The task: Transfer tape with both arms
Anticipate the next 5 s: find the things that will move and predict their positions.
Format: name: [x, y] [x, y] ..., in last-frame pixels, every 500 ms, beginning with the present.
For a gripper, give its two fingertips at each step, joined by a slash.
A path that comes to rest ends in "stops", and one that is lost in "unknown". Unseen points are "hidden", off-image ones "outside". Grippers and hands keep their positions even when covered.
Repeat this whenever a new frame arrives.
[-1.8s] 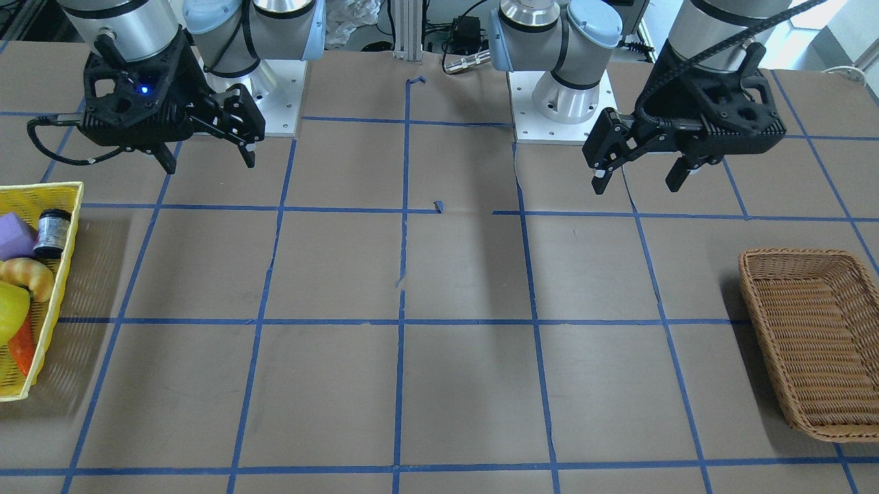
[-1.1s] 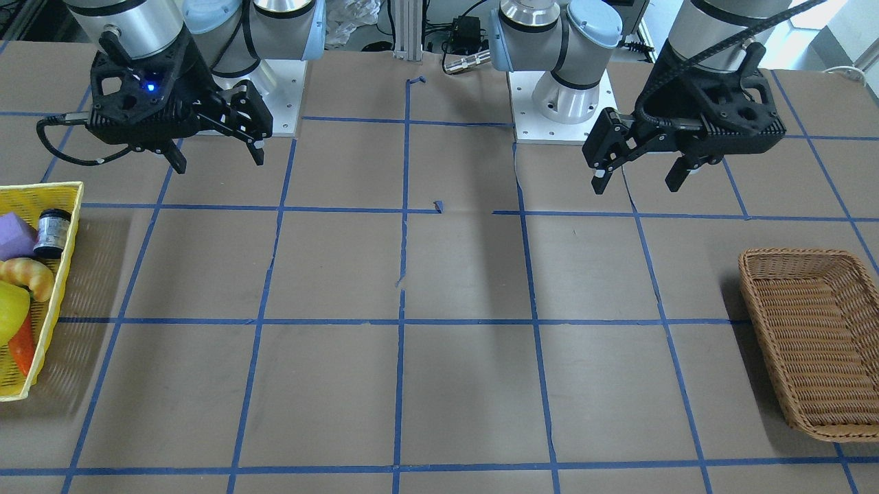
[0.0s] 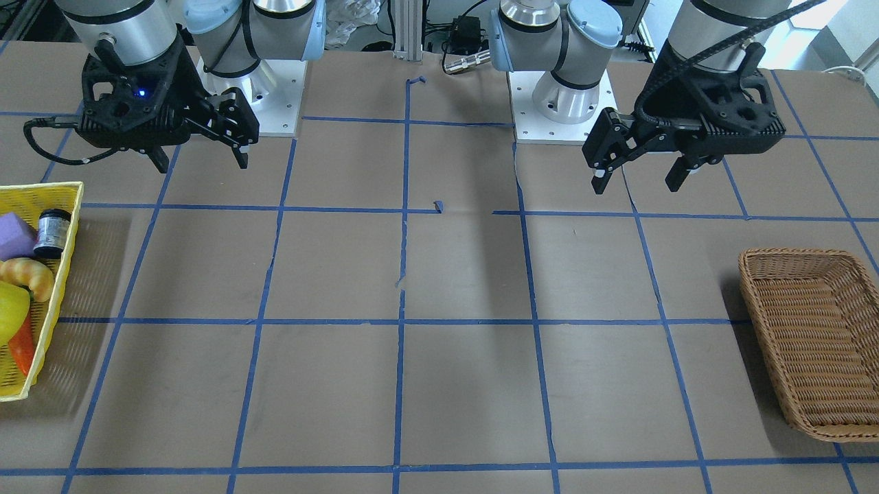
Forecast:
robot's right gripper: [243, 164]/[170, 168] [244, 166]/[171, 170] [244, 169]/[172, 173] [244, 169]/[172, 173] [244, 170]/[171, 173] [243, 170]/[170, 174] [238, 172]/[166, 175] [86, 210]/[20, 199] outside outside [11, 321]/outside

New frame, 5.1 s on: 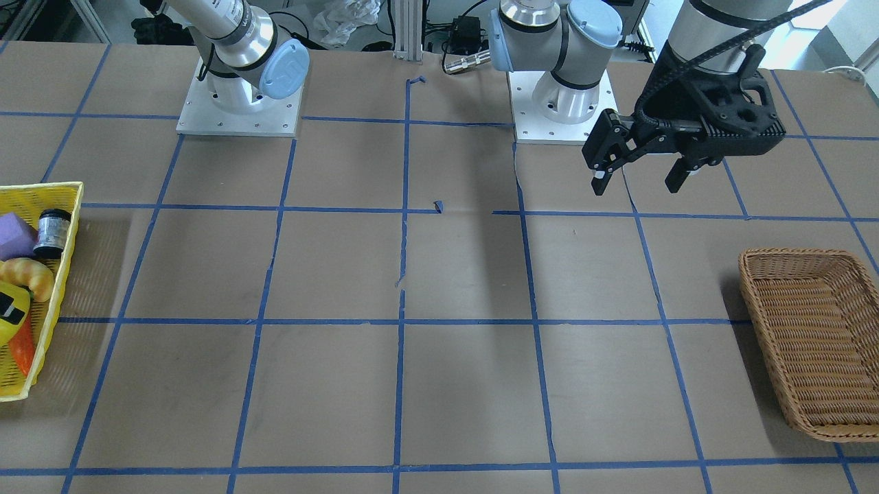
yellow tape roll: [1, 313] hidden hidden hidden [224, 312] [293, 297] [362, 281] [405, 272] stops
robot's left gripper: [667, 188]/[599, 190] [667, 187]/[599, 190] [667, 187]/[599, 190] [667, 187]/[599, 190] [667, 187]/[599, 190] [667, 187]/[599, 190] [667, 187]/[599, 190] [667, 187]/[599, 190] [657, 188]/[590, 191] [571, 210]/[510, 211] [494, 239]/[442, 236]
robot's right gripper: [15, 321]/outside [11, 321]/outside outside [73, 312]/[59, 309] [296, 329]/[284, 323] [396, 311]/[386, 305] [425, 282]/[414, 276] [433, 286]/[395, 263] [344, 296]/[291, 276] [236, 257]/[173, 243] [220, 206]/[153, 194]

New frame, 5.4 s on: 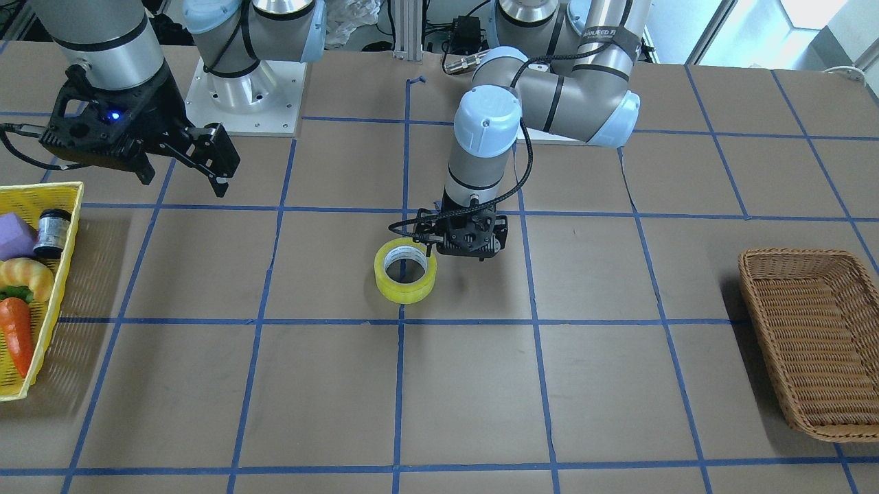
yellow tape roll: [405, 272] [405, 272] [412, 273] [518, 298] [624, 323] [721, 338] [812, 345] [839, 349] [831, 353] [824, 355] [824, 355]
robot's left gripper: [479, 256]/[431, 252] [462, 275]/[416, 272] [439, 274]/[414, 272] [465, 291]/[454, 291] [613, 324]/[598, 324] [819, 340]/[803, 338] outside [872, 362]/[859, 358] [877, 357]/[841, 349] [845, 322]/[787, 313] [670, 259]/[603, 258]

